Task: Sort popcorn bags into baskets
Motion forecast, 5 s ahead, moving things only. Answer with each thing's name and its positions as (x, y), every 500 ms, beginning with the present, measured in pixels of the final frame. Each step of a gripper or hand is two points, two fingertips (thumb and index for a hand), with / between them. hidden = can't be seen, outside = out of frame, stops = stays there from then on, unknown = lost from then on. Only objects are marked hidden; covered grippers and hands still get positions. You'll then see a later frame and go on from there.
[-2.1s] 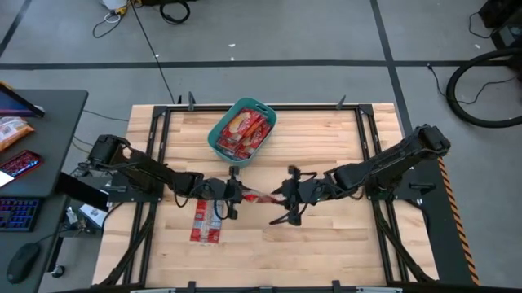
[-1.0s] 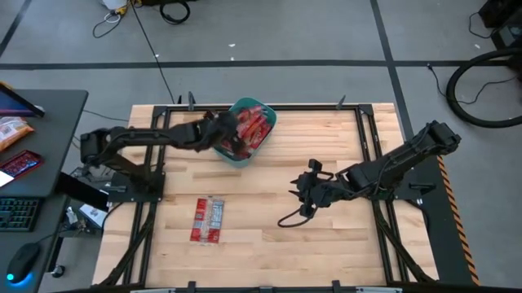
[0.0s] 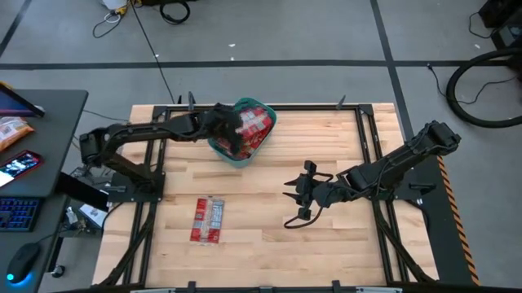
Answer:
red popcorn bag: (207, 221) (207, 221) (207, 221) (212, 219) (224, 215) stops
robot's left gripper: (243, 124)/(247, 132) (240, 185)/(238, 195) (215, 218)/(215, 228) (204, 224)/(206, 234) (217, 213)/(218, 223) (223, 219)/(222, 229) (218, 228)/(215, 239) (212, 233)/(209, 243) (210, 228)/(207, 238) (213, 223)/(210, 233) (211, 226)/(211, 227)
robot's right gripper: (283, 194)/(284, 185) (280, 187)/(282, 179) (271, 172)/(272, 163) (267, 171)/(267, 162) (267, 172)/(267, 163) (270, 175)/(270, 166) stops

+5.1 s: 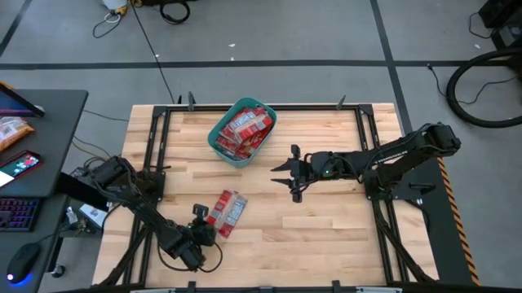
red popcorn bag: (227, 213) (232, 203) (239, 197) (244, 199) (245, 195) (244, 185) (238, 149) (241, 127) (242, 124) (239, 128) (236, 132)
robot's left gripper: (211, 226)/(211, 226) (217, 216)/(217, 216) (228, 205)/(228, 205) (234, 205)/(234, 205) (233, 200)/(233, 211) (224, 191)/(225, 205) (226, 199)/(225, 213) stops
robot's right gripper: (271, 180)/(271, 171) (263, 202)/(262, 194) (251, 212)/(249, 198) (246, 207)/(245, 201) (247, 202)/(247, 199) (249, 190)/(249, 188) (240, 149)/(241, 147) (246, 115)/(247, 115) (247, 115)/(252, 112) (248, 124)/(257, 118) (252, 125)/(263, 117)

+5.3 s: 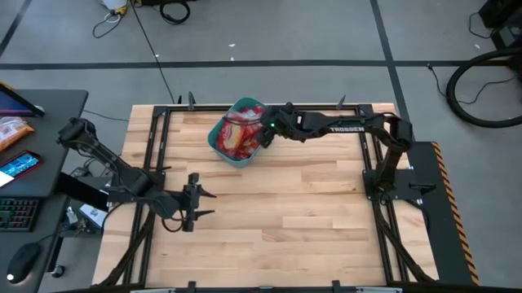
robot's left gripper: (218, 199)/(216, 213) (211, 191)/(210, 200) (207, 177)/(207, 185) (202, 157)/(204, 164) (202, 156)/(203, 163) (199, 157)/(200, 164) stops
robot's right gripper: (259, 126)/(269, 117) (281, 127)/(290, 118) (299, 138)/(307, 130) (309, 145)/(315, 139) (317, 151)/(320, 145) (322, 154)/(324, 147) (325, 146)/(329, 140) stops

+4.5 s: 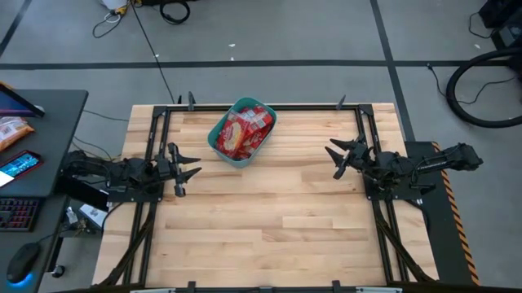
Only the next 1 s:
human hand: outside (3, 255)/(21, 251) (3, 267)/(21, 244)

